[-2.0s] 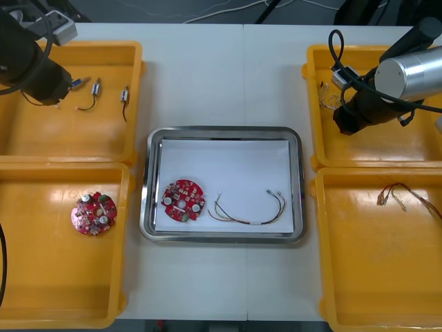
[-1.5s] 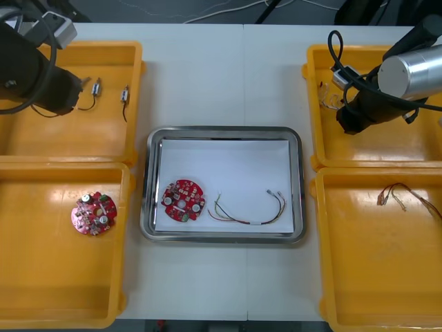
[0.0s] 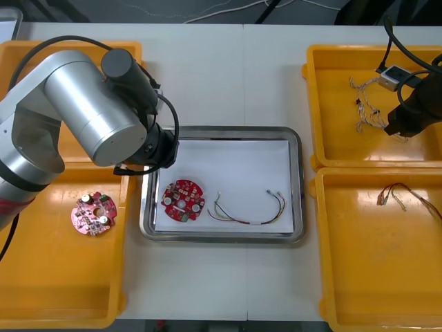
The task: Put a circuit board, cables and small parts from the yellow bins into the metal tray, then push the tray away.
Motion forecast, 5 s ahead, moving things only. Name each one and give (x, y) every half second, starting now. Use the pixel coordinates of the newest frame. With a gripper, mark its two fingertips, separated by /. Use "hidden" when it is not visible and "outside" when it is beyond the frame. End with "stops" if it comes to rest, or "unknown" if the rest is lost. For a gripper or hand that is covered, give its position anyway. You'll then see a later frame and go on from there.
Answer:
white twisted cable bundle: (371, 112) (371, 112) (371, 112) (371, 112) (371, 112) (371, 112) (373, 112) (373, 109) (377, 104) (376, 104) (375, 95)
robot's left gripper: (161, 157)/(154, 156) (174, 152)/(167, 151) (177, 157)/(170, 156) (178, 154)/(171, 153) (179, 154)/(172, 154) (187, 154)/(166, 151) (186, 148)/(163, 146) (152, 128)/(127, 130) (104, 97)/(78, 100) (68, 105)/(42, 106) (60, 100)/(35, 98)
robot's right gripper: (387, 132)/(401, 121) (388, 131)/(402, 119) (376, 129)/(389, 116) (377, 130)/(389, 116) (378, 131)/(390, 118) (372, 134)/(384, 122) (378, 129)/(379, 127) (379, 124)/(379, 124) (383, 117)/(383, 116) (387, 108)/(387, 107) (382, 88)/(382, 88)

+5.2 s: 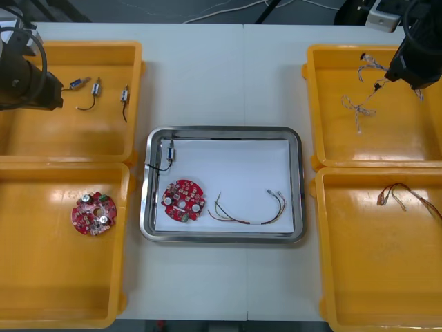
white twisted cable bundle: (376, 88) (391, 71) (383, 94) (358, 123) stops
robot's left gripper: (60, 103)/(35, 102) (60, 100)/(37, 94) (55, 87)/(32, 82) (52, 82)/(32, 70) (66, 82)/(46, 72) (79, 81)/(60, 73) (81, 75)/(63, 65) (79, 88)/(62, 77) (76, 85)/(60, 73) (75, 88)/(59, 76) (78, 88)/(63, 77)
robot's right gripper: (389, 77)/(389, 77) (413, 53)/(414, 52) (411, 64)/(424, 50) (409, 77)/(425, 62) (403, 109)/(418, 100) (376, 107)/(391, 97) (361, 124)/(376, 114) (357, 139)/(371, 128) (359, 141)/(373, 129) (358, 139)/(371, 129) (364, 133)/(364, 132)

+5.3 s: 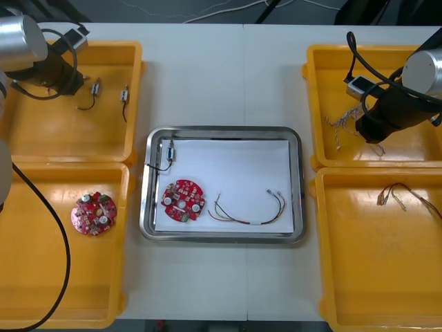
small blue solenoid with black lead: (71, 81) (71, 81) (71, 81) (71, 81) (71, 81) (71, 81) (71, 81) (71, 81) (71, 81) (74, 81) (81, 82)
white twisted cable bundle: (356, 123) (360, 120) (383, 124) (395, 93) (403, 68) (406, 56) (409, 42) (403, 58) (383, 93) (371, 115) (371, 115)
robot's left gripper: (79, 84)/(63, 72) (79, 83)/(63, 71) (80, 88)/(64, 78) (53, 88)/(37, 80) (39, 77)/(21, 69) (37, 77)/(17, 74) (53, 77)/(34, 74) (57, 87)/(39, 84) (59, 92)/(41, 90) (53, 93)/(51, 92) (58, 95)/(58, 95)
robot's right gripper: (363, 132)/(364, 131) (372, 120)/(373, 120) (395, 116)/(395, 115) (407, 69)/(407, 68) (412, 62)/(413, 61) (416, 46)/(417, 45) (434, 19)/(435, 18) (430, 29)/outside (423, 63)/(441, 47) (385, 94)/(401, 81) (371, 118)/(387, 106)

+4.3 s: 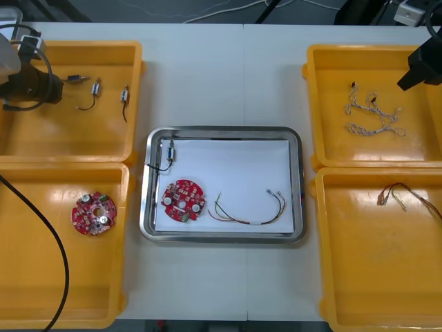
small blue solenoid with black lead: (71, 81) (78, 82) (83, 84) (79, 93) (70, 107) (63, 118) stops
robot's left gripper: (57, 93)/(44, 91) (53, 93)/(53, 93) (63, 100)/(62, 100) (56, 111)/(56, 111) (49, 129)/(49, 129) (41, 140)/(38, 140) (43, 138)/(29, 137) (37, 129)/(23, 127) (55, 113)/(36, 106) (57, 113)/(42, 101) (51, 112)/(37, 98)
robot's right gripper: (401, 87)/(417, 74) (371, 108)/(386, 95) (370, 121)/(389, 116) (359, 124)/(380, 132) (367, 128)/(384, 142) (362, 129)/(372, 146) (367, 128)/(377, 146) (368, 128)/(377, 145) (373, 135)/(373, 136) (376, 135)/(377, 136) (382, 113)/(382, 113)

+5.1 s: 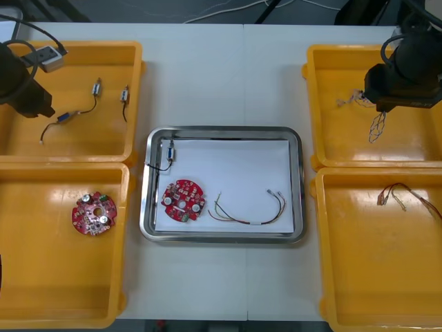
small blue solenoid with black lead: (61, 120) (61, 120) (61, 120) (61, 120) (61, 120) (61, 120) (61, 120) (62, 120) (62, 121) (58, 125) (51, 123)
white twisted cable bundle: (374, 108) (381, 93) (389, 78) (395, 67) (398, 63) (368, 105) (360, 116) stops
robot's left gripper: (52, 113)/(37, 100) (64, 116)/(49, 102) (69, 115)/(55, 101) (70, 114)/(57, 100) (69, 121)/(56, 106) (73, 120)/(65, 110) (73, 122)/(66, 113) (72, 120)/(68, 115) (72, 120)/(68, 115) (72, 126)/(68, 122) (62, 121)/(57, 117)
robot's right gripper: (381, 111)/(381, 111) (396, 94)/(396, 94) (413, 82)/(414, 81) (435, 57)/(435, 57) outside outside (431, 92)/outside (410, 116)/(427, 102) (394, 116)/(411, 103) (375, 131)/(391, 120) (373, 133)/(383, 125)

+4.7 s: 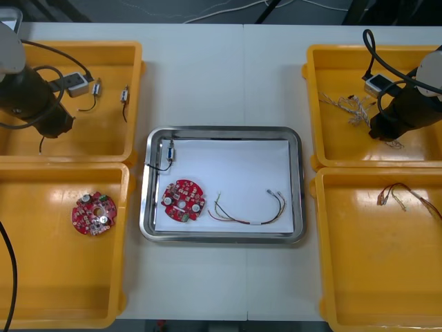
small blue solenoid with black lead: (56, 127) (47, 120) (38, 114) (29, 119) (25, 132) (26, 130) (26, 132) stops
white twisted cable bundle: (360, 116) (363, 113) (365, 110) (372, 109) (381, 105) (386, 88) (392, 66) (400, 46) (396, 56) (365, 95) (365, 95)
robot's left gripper: (68, 128)/(64, 123) (56, 116)/(51, 113) (47, 100)/(40, 98) (37, 108)/(28, 108) (32, 122)/(23, 121) stops
robot's right gripper: (372, 135)/(387, 125) (378, 130)/(378, 129) (382, 124)/(382, 123) (397, 117)/(397, 116) (423, 112)/(423, 112) (440, 77)/(440, 76) outside outside outside outside (435, 90)/outside

